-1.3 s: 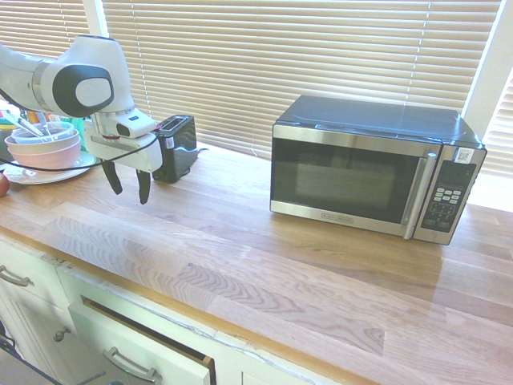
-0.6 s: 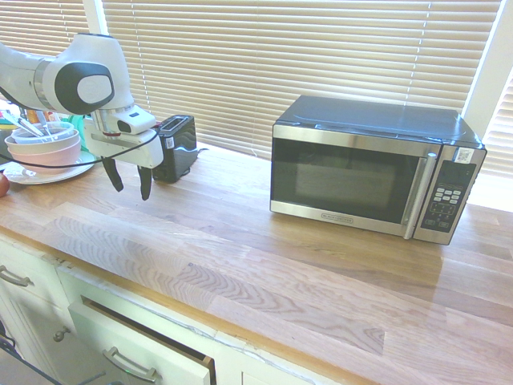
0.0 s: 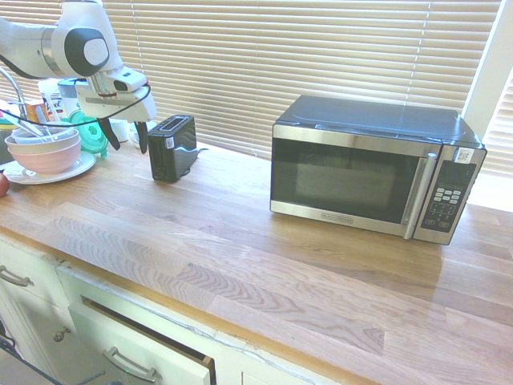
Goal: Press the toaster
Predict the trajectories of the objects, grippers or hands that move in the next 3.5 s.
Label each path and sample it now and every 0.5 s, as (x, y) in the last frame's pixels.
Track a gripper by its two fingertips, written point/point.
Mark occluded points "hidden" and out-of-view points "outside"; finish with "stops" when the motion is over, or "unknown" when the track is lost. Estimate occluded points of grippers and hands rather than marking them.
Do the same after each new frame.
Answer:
gripper: (143, 147)/(118, 143) (162, 133)/(138, 129) (168, 131)/(144, 128) (168, 132)/(144, 129) (163, 130)/(148, 128) (156, 128)/(152, 127) (156, 132)/(156, 132) (159, 147)/(159, 147)

